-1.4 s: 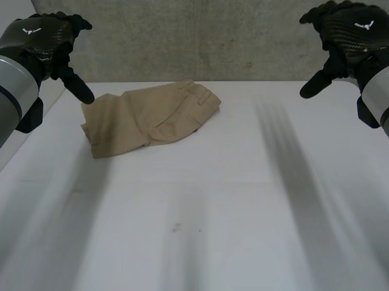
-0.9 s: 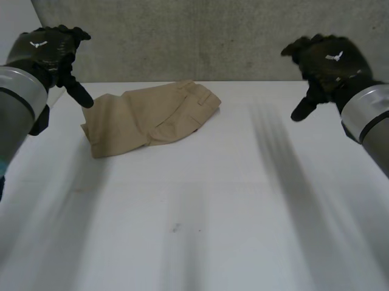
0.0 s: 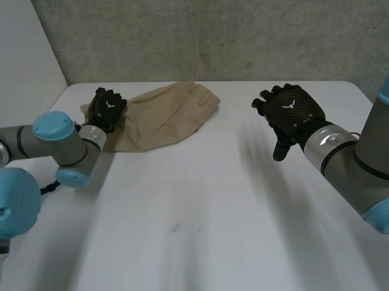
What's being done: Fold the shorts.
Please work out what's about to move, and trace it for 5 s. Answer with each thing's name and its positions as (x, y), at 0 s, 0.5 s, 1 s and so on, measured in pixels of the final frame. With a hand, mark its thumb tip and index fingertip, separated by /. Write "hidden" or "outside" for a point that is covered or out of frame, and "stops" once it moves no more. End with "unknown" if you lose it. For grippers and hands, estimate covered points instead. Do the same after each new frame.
tan shorts: (151, 118) (193, 145) (189, 167) (185, 173) (183, 174) (184, 174) (185, 174) (184, 168) (189, 139) (193, 99) (191, 81)
left robot hand: (120, 122)/(125, 102) (181, 129)/(193, 101) (143, 154)/(151, 133) (125, 167)/(137, 127) (119, 178)/(133, 127) (125, 189)/(134, 150) (130, 201)/(135, 173) (124, 180)/(127, 161) (92, 112)/(95, 96) (64, 57)/(66, 40) outside
right robot hand: (278, 158)/(253, 105) (286, 144)/(263, 90) (272, 191)/(248, 138) (266, 173)/(254, 143) (262, 154)/(258, 142) (258, 158)/(254, 145) (254, 162)/(250, 149) (256, 156)/(252, 144) (271, 97)/(267, 82) (284, 41)/(280, 23) outside

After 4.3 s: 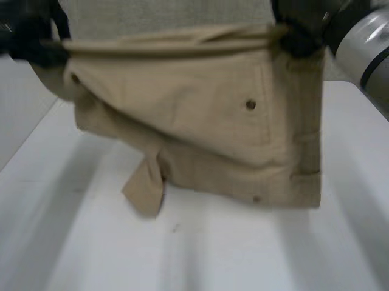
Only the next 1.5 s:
tan shorts: (194, 112) (192, 79) (191, 107) (191, 133)
left robot hand: (64, 57)/(66, 40) outside outside (124, 172)/(128, 156)
right robot hand: (284, 41)/(280, 23) outside outside (253, 151)/(247, 138)

